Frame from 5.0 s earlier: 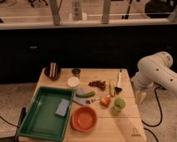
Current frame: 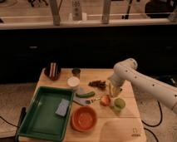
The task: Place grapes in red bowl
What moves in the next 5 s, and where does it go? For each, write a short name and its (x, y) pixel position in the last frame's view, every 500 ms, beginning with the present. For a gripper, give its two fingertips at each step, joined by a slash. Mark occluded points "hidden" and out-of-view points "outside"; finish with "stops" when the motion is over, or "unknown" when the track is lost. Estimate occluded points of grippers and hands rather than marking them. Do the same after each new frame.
robot's right gripper: (115, 97)/(109, 81) (113, 96)/(107, 81) (111, 96)/(105, 81) (109, 95)/(103, 81) (108, 95)/(103, 81) (108, 95)/(102, 81) (108, 95)/(102, 82) (108, 96)/(102, 82) (106, 92)/(104, 86) (105, 89)/(105, 88) (106, 89)/(105, 87)

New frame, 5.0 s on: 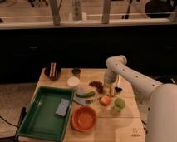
robot's right gripper: (106, 89)/(105, 87) (107, 90)/(104, 85) (107, 94)/(103, 85) (108, 97)/(102, 84) (108, 97)/(102, 84) (108, 97)/(101, 84) (107, 97)/(101, 84) (107, 96)/(101, 84) (106, 95)/(102, 86) (104, 92)/(103, 90) (105, 88)/(104, 87)

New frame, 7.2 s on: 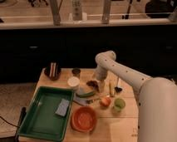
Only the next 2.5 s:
bunch of dark red grapes: (95, 86) (95, 86) (95, 86) (97, 86) (99, 84) (101, 78)
robot's right gripper: (101, 93)/(94, 80) (98, 93)/(93, 82) (96, 91)/(95, 87) (96, 89)/(96, 88) (98, 85)/(98, 84) (99, 78)/(99, 78)

